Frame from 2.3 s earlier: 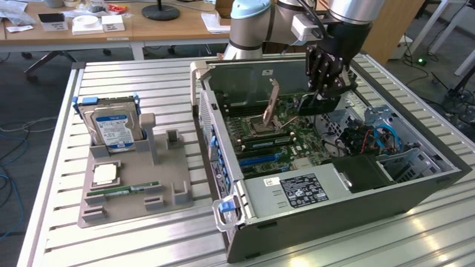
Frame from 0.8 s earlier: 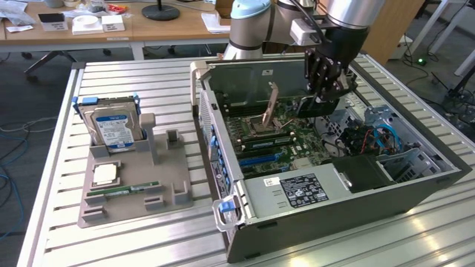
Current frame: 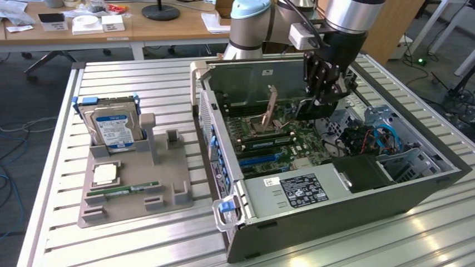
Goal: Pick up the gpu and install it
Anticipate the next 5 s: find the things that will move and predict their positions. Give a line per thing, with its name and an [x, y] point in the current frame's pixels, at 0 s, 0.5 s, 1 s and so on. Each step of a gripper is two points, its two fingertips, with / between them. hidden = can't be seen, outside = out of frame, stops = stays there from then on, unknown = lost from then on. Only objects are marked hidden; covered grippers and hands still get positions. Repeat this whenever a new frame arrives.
graphics card with metal bracket: [303, 109] [302, 109] [300, 110] [298, 110] [295, 111] [294, 112] [292, 112] stops
gripper: [309, 105]/[312, 111] [308, 106]/[312, 111] [307, 106]/[310, 111] [303, 106]/[307, 112] [300, 107]/[304, 112] [298, 107]/[301, 113] [297, 108]/[301, 113] stops

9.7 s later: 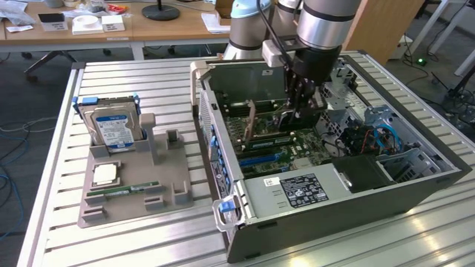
graphics card with metal bracket: [286, 120] [284, 122] [283, 124] [282, 125] [281, 126] [280, 128] [279, 129] stops
gripper: [291, 117]/[294, 122] [290, 118]/[293, 123] [289, 120]/[292, 126] [287, 122]/[290, 128] [285, 124]/[288, 130] [285, 125]/[288, 131] stops

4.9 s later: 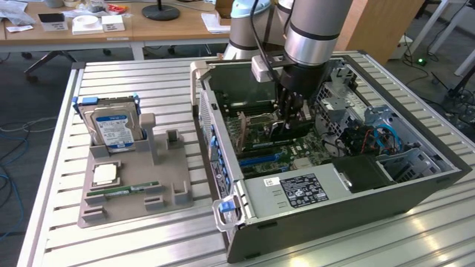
graphics card with metal bracket: [277, 131] [277, 132] [277, 132] [278, 132] [277, 133] [275, 134] [274, 136] [273, 138] [273, 139] [271, 140] [270, 141]
gripper: [282, 127]/[285, 133] [282, 127]/[285, 133] [283, 128]/[286, 134] [283, 129]/[286, 135] [282, 129]/[285, 135] [280, 130]/[283, 135] [280, 132]/[282, 138] [279, 134]/[282, 140] [279, 134]/[281, 140] [277, 135]/[279, 141] [275, 137]/[278, 142]

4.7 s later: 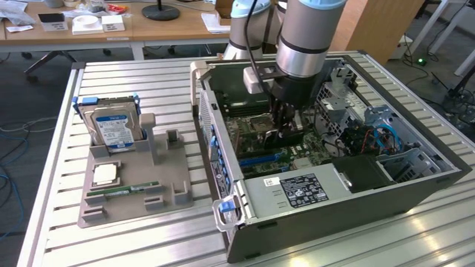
gripper: [276, 135]/[279, 141] [275, 137]/[278, 143] [274, 139]/[277, 145] [273, 139]/[276, 145] [272, 139]/[274, 145] stops

